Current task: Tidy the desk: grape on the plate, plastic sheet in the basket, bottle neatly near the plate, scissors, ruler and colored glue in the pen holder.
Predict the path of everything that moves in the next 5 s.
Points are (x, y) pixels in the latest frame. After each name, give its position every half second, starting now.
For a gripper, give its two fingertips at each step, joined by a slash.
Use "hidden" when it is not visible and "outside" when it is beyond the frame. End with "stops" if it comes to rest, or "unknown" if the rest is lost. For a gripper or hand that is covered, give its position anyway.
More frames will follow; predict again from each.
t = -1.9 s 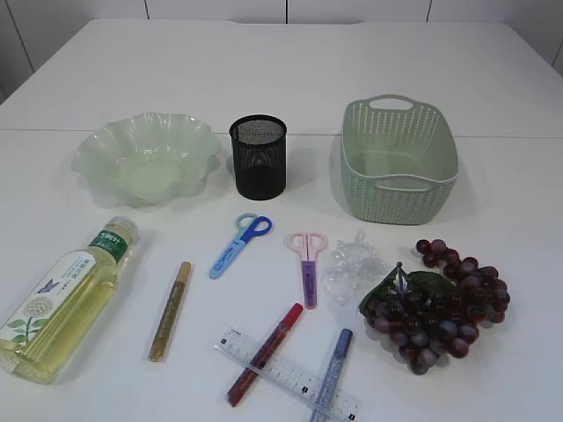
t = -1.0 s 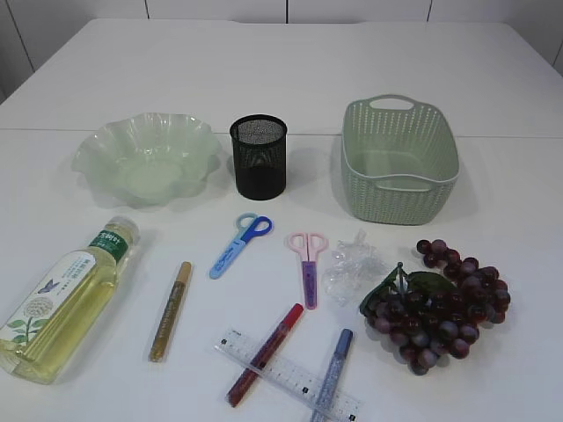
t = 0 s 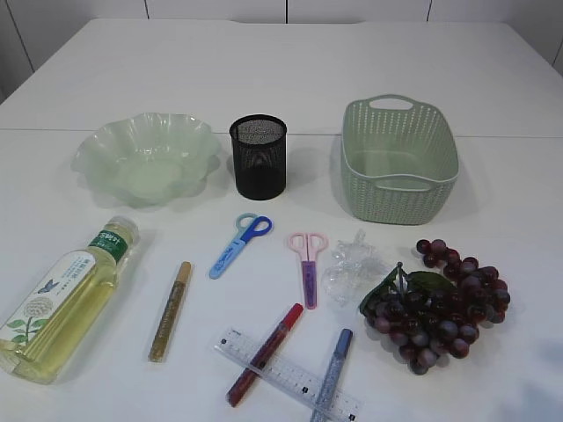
bunch of purple grapes: (437, 307) (437, 307) (437, 307) (437, 307) (437, 307) (437, 307) (437, 307) (437, 308) (436, 309) (440, 312) (454, 304)
robot's right gripper: outside outside outside (527, 228)/outside (484, 249)/(547, 267) (465, 259)/(523, 276) (456, 280)/(512, 293) (446, 299)/(501, 311) (447, 299)/(496, 309) (463, 302)/(479, 305) (469, 293)/(484, 296)

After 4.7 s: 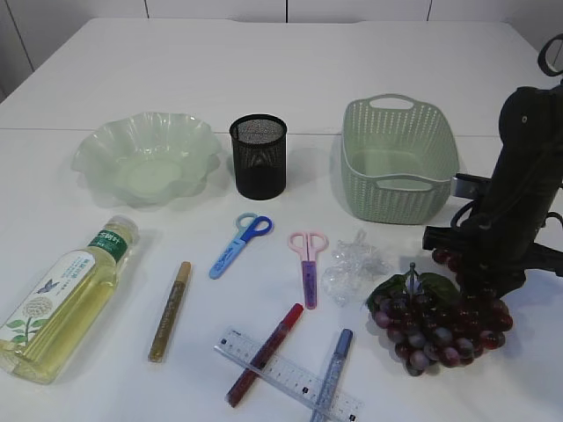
bunch of purple grapes: (442, 313) (461, 299) (480, 286) (498, 272) (454, 230) (408, 186) (370, 145) (357, 130) (360, 129) (358, 125) (356, 122)
robot's left gripper: outside outside outside outside outside outside (57, 96)/(70, 112) (185, 91)/(200, 114) (275, 106)/(296, 126) (334, 96)/(361, 113) (350, 108)/(382, 124)
robot's right gripper: (465, 305)/(480, 308) (473, 284)/(488, 287) (493, 246)/(508, 249) (511, 211)/(527, 214) (461, 165)/(475, 169) (401, 107)/(411, 114) (364, 39)/(372, 50) outside/(355, 9) outside/(354, 7) outside outside

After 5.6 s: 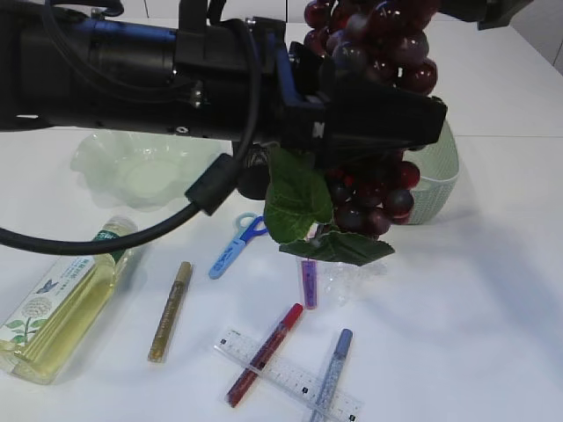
bunch of purple grapes: (361, 123) (357, 122) (359, 126) (361, 128) (357, 144) (353, 162) (329, 196) (314, 213) (247, 241) (160, 243) (96, 199)
robot's left gripper: (389, 95)/(431, 114) (398, 97)/(421, 107) (412, 100)/(422, 105) (417, 100)/(426, 105) (418, 100)/(427, 105) (406, 134)/(415, 138) (380, 181)/(388, 188) (364, 200)/(371, 208) (296, 216)/(303, 221) (209, 235)/(216, 242) (120, 200)/(131, 206)
robot's right gripper: outside outside outside outside outside (352, 27)/(371, 58) (355, 39)/(377, 66) (360, 49)/(383, 71) (388, 105)/(417, 111) (444, 156)/(482, 153) (514, 185)/outside

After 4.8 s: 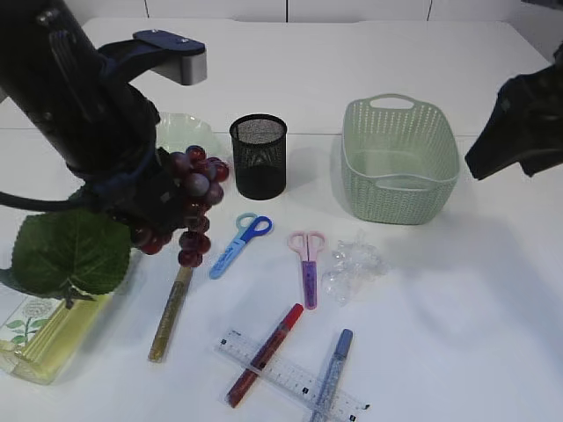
bunch of purple grapes: (118, 222) (71, 175) (58, 125) (72, 72) (108, 72) (134, 93) (140, 105) (144, 116) (146, 128) (154, 147) (154, 147)
robot's left gripper: (167, 217)/(175, 223) (78, 161)/(91, 167) (44, 108)/(59, 112) (79, 29)/(92, 31) (113, 45)/(124, 46) (138, 75)/(148, 76) (140, 86)/(155, 86) (138, 100)/(155, 100) (137, 99)/(158, 98) (137, 102)/(159, 101) (109, 111)/(134, 108)
robot's right gripper: (472, 168)/(516, 164) (535, 196)/outside stops

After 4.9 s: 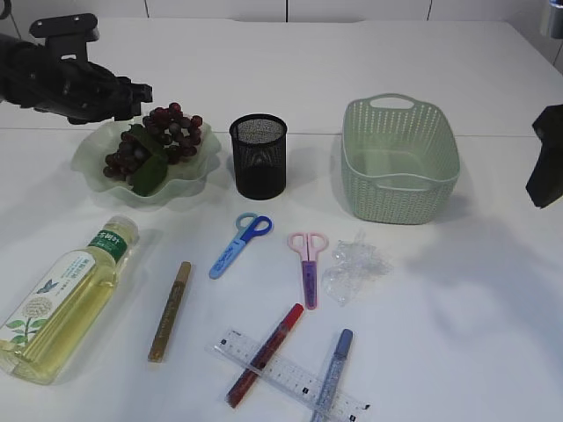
robot's left gripper: (113, 110)/(137, 108) (125, 142)/(143, 140) (106, 158)/(134, 157) (102, 190)/(132, 194) (69, 126)/(103, 131) outside/(29, 83) outside outside stops
robot's right gripper: (538, 197)/outside (536, 195)/outside (532, 194)/outside (503, 182)/(555, 189) (454, 192)/(504, 199) (387, 198)/(436, 201) (363, 235)/(411, 238) (349, 251)/(395, 251) (338, 237)/(381, 236) (340, 248)/(382, 245) (337, 257)/(377, 252)

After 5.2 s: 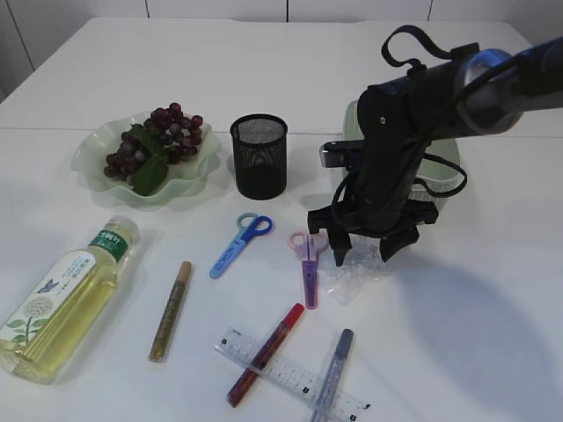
crumpled clear plastic sheet: (356, 270) (359, 272) (355, 273) (354, 276) (356, 278) (354, 262) (356, 212) (383, 157) (408, 111) (421, 106) (417, 113)
robot's right gripper: (338, 261)/(379, 256) (340, 263)/(381, 258) (346, 263)/(372, 260) (355, 262)/(361, 262) (364, 273)/(366, 273) (365, 254)/(368, 254) (350, 190)/(353, 190) (356, 120)/(359, 120) (424, 97)/(427, 97) (432, 95)/(434, 95) (428, 102)/(430, 102)

